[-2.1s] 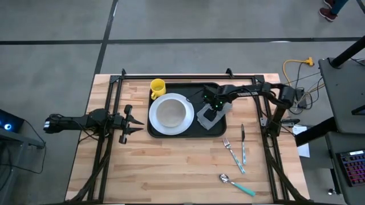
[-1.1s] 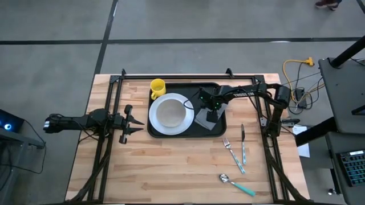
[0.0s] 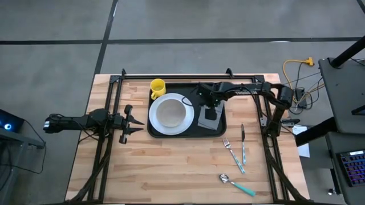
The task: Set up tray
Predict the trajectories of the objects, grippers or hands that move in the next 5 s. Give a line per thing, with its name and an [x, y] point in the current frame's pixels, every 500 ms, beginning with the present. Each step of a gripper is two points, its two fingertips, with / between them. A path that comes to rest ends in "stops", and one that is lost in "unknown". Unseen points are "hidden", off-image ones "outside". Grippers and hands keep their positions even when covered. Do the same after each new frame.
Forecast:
robot's right gripper: [206, 111]/[207, 104] [210, 112]/[214, 107] [212, 113]/[217, 107] [212, 113]/[216, 107] [212, 113]/[214, 106] [211, 112]/[214, 106] [211, 111]/[214, 105] [213, 115]/[216, 109] [211, 124]/[215, 117] [216, 134]/[220, 128] [220, 146]/[226, 140]

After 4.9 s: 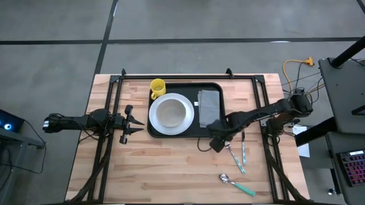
fork with light blue handle: [234, 155] [234, 155] [234, 155] [234, 155] [234, 155] [234, 155] [234, 155] [234, 155] [233, 157] [229, 153] [224, 142]
robot's right gripper: [219, 144]/[225, 138] [221, 152]/[227, 146] [227, 155]/[234, 150] [232, 157]/[239, 152] [232, 159]/[238, 154] [230, 160]/[236, 154] [229, 159]/[234, 154] [229, 158]/[234, 154] [231, 157]/[232, 156] [226, 155]/[226, 154] [222, 142]/[222, 142]

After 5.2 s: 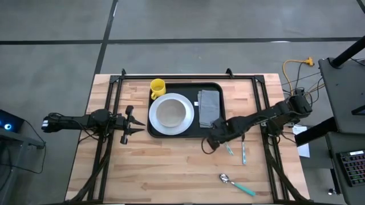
fork with light blue handle: [222, 138] [214, 126] [211, 115] [209, 109] stops
robot's right gripper: [221, 137]/[221, 137] [214, 126]/[214, 126] [210, 113]/[210, 113] [208, 106]/[208, 106] [207, 106]/[207, 106] [209, 107]/[209, 107] [209, 107]/[211, 107] [207, 108]/[210, 108] [201, 121]/[203, 120] [202, 139]/[204, 138] [209, 160]/[210, 158]

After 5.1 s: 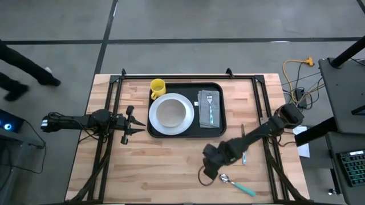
robot's right gripper: [211, 164]/[212, 162] [222, 180]/[224, 177] [233, 190]/[233, 187] stops

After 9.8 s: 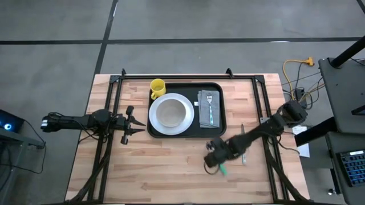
spoon with teal handle: [216, 158] [208, 137] [206, 119] [205, 112] [205, 109] stops
robot's right gripper: [215, 158]/[216, 158] [208, 138]/[208, 138] [204, 117]/[205, 118] [205, 111]/[205, 111] [205, 107]/[205, 107] [204, 108]/[205, 108] [204, 109]/[205, 109] [203, 109]/[205, 109] [205, 109]/[207, 109] [201, 105]/[204, 105] [199, 106]/[201, 105]

